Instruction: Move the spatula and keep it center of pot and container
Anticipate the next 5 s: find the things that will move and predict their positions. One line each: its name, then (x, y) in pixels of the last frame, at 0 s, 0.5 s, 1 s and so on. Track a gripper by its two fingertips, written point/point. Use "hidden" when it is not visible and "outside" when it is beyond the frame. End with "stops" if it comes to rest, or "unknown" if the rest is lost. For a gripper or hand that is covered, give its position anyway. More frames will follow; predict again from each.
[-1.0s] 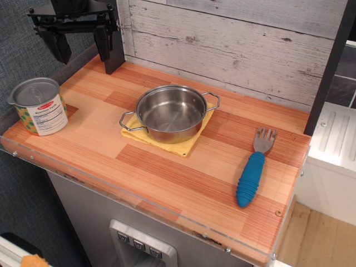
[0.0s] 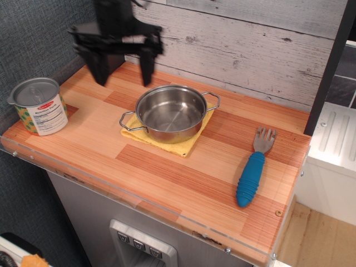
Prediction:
fork with blue handle: (255, 167) (255, 167) (255, 167) (255, 167) (255, 167) (256, 167) (245, 162) (193, 105) (127, 65) (110, 71) (110, 86)
black robot gripper: (103, 85)/(146, 85) (152, 107)/(197, 110) (206, 131)/(250, 140) (227, 152)/(269, 163) (239, 166)/(276, 180) (246, 164)/(268, 172) (238, 159)/(259, 165) (184, 101)/(206, 103) (117, 65)/(137, 65) (102, 70)/(121, 71) (102, 83)/(120, 84)

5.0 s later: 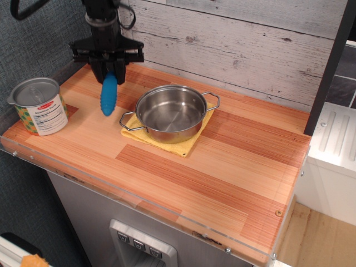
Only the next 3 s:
fork with blue handle: (110, 86) (111, 95) (110, 101) stops
black robot gripper: (102, 83)/(120, 84) (100, 92)/(121, 91) (93, 97)/(120, 95) (99, 75)/(135, 76) (118, 49)/(158, 52) (146, 50)/(190, 56) (142, 65)/(195, 68)

